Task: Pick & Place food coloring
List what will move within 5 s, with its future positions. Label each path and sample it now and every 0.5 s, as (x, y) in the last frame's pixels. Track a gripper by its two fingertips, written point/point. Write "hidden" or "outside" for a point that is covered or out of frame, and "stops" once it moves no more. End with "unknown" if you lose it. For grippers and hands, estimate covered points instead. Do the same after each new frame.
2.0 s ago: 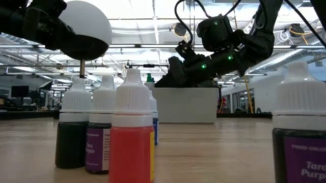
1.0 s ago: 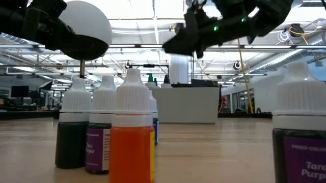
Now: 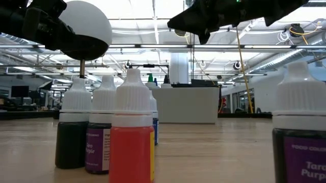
robot's right gripper: (169, 20)/(169, 20) (175, 14)/(175, 14) (193, 46)/(193, 46) (202, 86)/(202, 86) (205, 98)/(205, 98) (204, 99)/(204, 99) (204, 99)/(204, 99) (204, 99)/(204, 99) (193, 55)/(193, 55) (195, 34)/(195, 34) (221, 33)/(221, 33)

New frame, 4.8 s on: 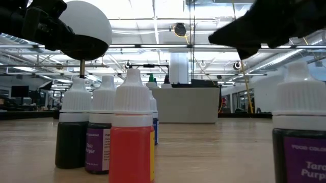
robot's left gripper: (95, 46)/(95, 46) (95, 46)/(95, 46) (95, 46)/(95, 46) (95, 46)/(95, 46) (95, 46)/(94, 46) (95, 47)/(94, 46) (95, 48)/(94, 48) (95, 48)/(94, 48) (95, 48)/(94, 48) (92, 52)/(91, 52) (68, 7)/(66, 7)
robot's right gripper: (209, 29)/(209, 29) (238, 45)/(238, 45) (253, 43)/(253, 43) (253, 47)/(253, 47) (252, 47)/(252, 47) (254, 37)/(254, 37) (255, 41)/(255, 41) (260, 27)/(260, 27) (285, 23)/(285, 23) (278, 27)/(278, 27) (278, 19)/(278, 19)

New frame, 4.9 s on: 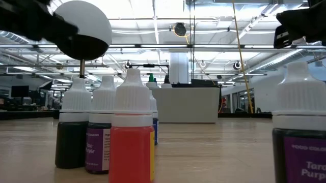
robot's left gripper: (77, 26)/(75, 25) outside outside outside outside outside outside outside outside outside outside

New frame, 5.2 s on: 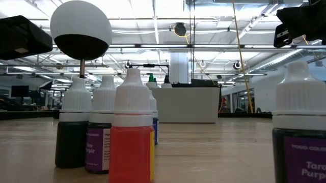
dark red food coloring bottle: hidden hidden hidden (38, 6) (117, 57) hidden hidden hidden hidden hidden hidden
dark blue food coloring bottle: (149, 119) (149, 119) (149, 119) (149, 119) (149, 119) (161, 119) (164, 119) stops
robot's left gripper: outside outside outside (14, 29)/outside outside outside (126, 39)/(111, 31) (133, 63)/(104, 46) (137, 87)/(111, 81) (136, 97)/(110, 92) (136, 107)/(110, 106)

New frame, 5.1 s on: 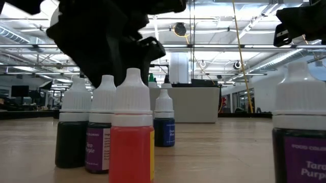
red food coloring bottle: hidden hidden hidden hidden (144, 30) (154, 36) (164, 42) (172, 48) (176, 52) (181, 60) (186, 72)
robot's left gripper: (137, 109)/(111, 108) (131, 117)/(109, 118) (124, 118)/(115, 118) (135, 67)/(127, 65) (152, 25)/(145, 21) (156, 33)/(151, 30) (168, 45)/(165, 43) (176, 51)/(175, 50) (179, 56)/(178, 55) (182, 58)/(182, 58) (192, 68)/(192, 68)

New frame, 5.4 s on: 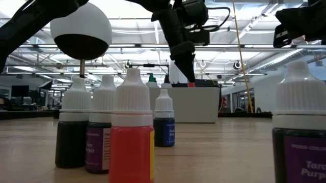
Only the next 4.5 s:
robot's left gripper: (194, 82)/(194, 83) (197, 95)/(197, 96) (195, 101)/(195, 101) (192, 102)/(192, 102) (193, 101)/(193, 102) (193, 107)/(193, 108) (193, 108)/(193, 109) (193, 107)/(194, 109) (190, 69)/(190, 69) (163, 15)/(163, 13)

